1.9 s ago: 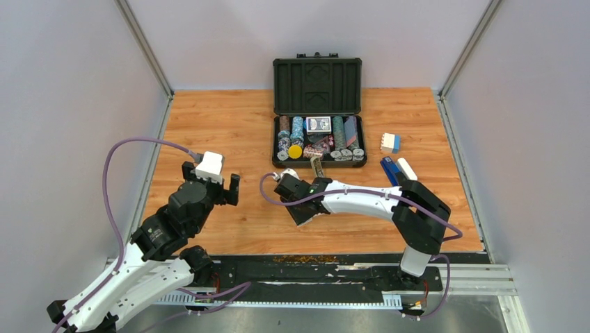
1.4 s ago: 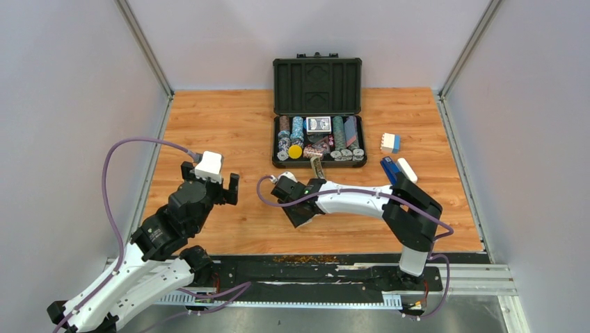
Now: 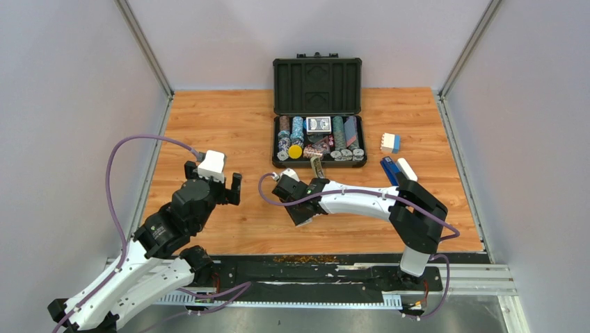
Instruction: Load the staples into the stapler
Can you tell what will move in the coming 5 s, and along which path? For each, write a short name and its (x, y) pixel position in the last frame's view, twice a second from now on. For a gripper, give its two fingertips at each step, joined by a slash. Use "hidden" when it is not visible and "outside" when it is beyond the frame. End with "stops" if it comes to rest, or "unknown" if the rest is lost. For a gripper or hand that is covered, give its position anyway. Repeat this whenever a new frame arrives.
robot's left gripper: (210, 171)/(240, 178) (212, 171)/(241, 179) (213, 171)/(242, 179) (216, 172)/(245, 181) (226, 176)/(253, 185) (253, 198)/(275, 204) (272, 206)/(291, 214) (276, 208)/(293, 217) (281, 214)/(292, 220) (283, 218)/(290, 221) (274, 215)/(282, 216)

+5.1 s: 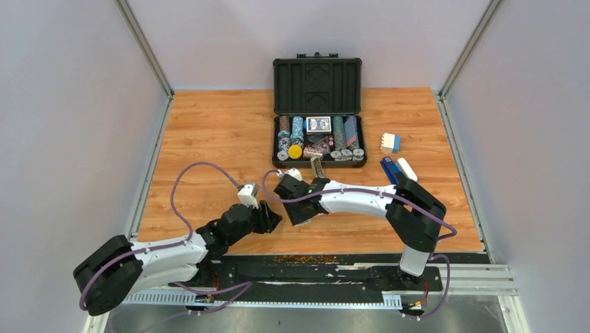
robot's left gripper: (272, 215)/(281, 216) (266, 215)/(277, 215) (266, 215)/(277, 216) (266, 215)/(277, 216) (266, 216)/(278, 217) (269, 217)/(281, 218) (283, 218)/(288, 219) (291, 221)/(292, 221) stops

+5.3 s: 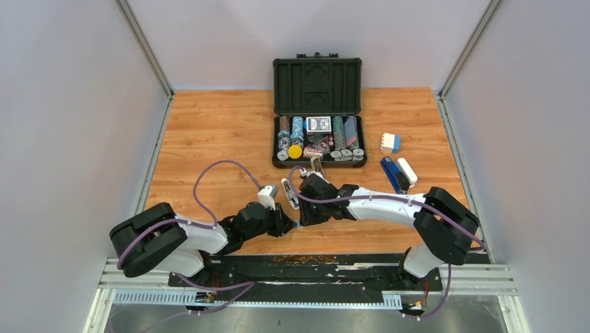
robot's left gripper: (294, 223)/(296, 223) (295, 223)/(297, 223) (296, 223)/(297, 223) (296, 222)/(297, 223) (296, 222)/(298, 223) (294, 222)/(298, 222) (283, 213)/(295, 215) (252, 208)/(271, 207) (247, 211)/(268, 210) (249, 211)/(269, 210) (256, 209)/(275, 210)
robot's right gripper: (301, 222)/(308, 221) (300, 222)/(308, 220) (299, 220)/(308, 218) (298, 221)/(306, 220) (286, 217)/(293, 215) (298, 216)/(305, 215) (297, 216)/(304, 213) (293, 218)/(300, 214) stops

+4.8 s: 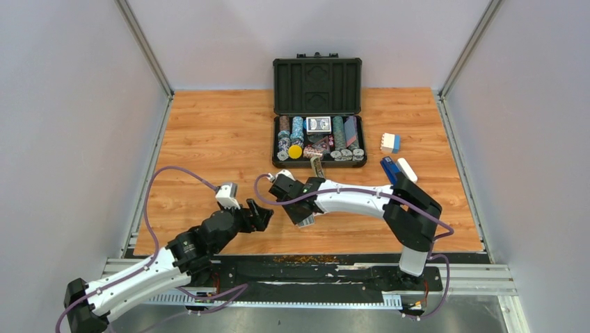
robot's left gripper: (252, 210)/(272, 210) (260, 206)/(278, 207) (275, 194)/(292, 191) (298, 192)/(309, 182) (307, 187)/(310, 174) (312, 189)/(314, 177) (313, 188)/(313, 179) (313, 186)/(313, 181) (310, 187)/(312, 183) (313, 190)/(318, 190) (325, 215)/(331, 219)
robot's right gripper: (296, 218)/(299, 216) (299, 210)/(302, 208) (304, 193)/(307, 190) (311, 187)/(314, 184) (309, 185)/(312, 181) (308, 185)/(311, 181) (308, 185)/(311, 181) (308, 186)/(311, 182) (309, 192)/(319, 181) (335, 195)/(360, 183) (349, 193)/(379, 187)

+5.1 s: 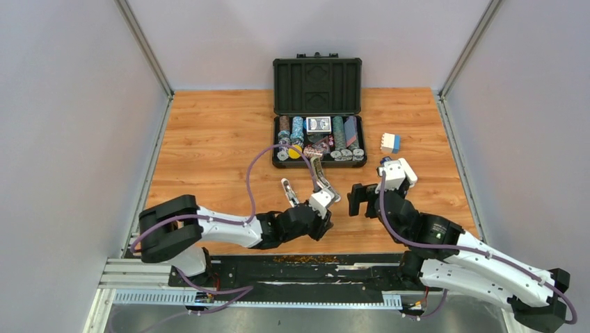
robot's left gripper: (327, 218)/(332, 223) (329, 220)/(333, 226) (328, 221)/(335, 228) (325, 217)/(338, 231) (308, 203)/(330, 218) (267, 190)/(292, 194) (236, 170)/(264, 174) (203, 164)/(235, 168) (196, 166)/(229, 169) stops
robot's right gripper: (349, 195)/(379, 189) (349, 199)/(379, 194) (347, 199)/(377, 193) (347, 198)/(377, 191) (348, 196)/(378, 190) (342, 205)/(370, 197) (333, 217)/(354, 206) (325, 228)/(337, 217) (325, 228)/(330, 222) (327, 227)/(329, 224) (324, 222)/(326, 220)

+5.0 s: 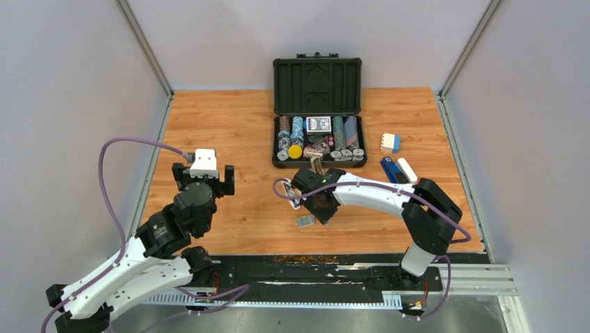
robot's right gripper: (323, 221)/(326, 219) (303, 202)/(306, 200) (289, 195)/(292, 193) (290, 195)/(292, 194) (291, 196)/(294, 194) (292, 197)/(294, 196) (292, 198)/(295, 197) (290, 201)/(298, 196) (291, 193)/(300, 187) (292, 195)/(301, 190) (295, 197)/(306, 190)

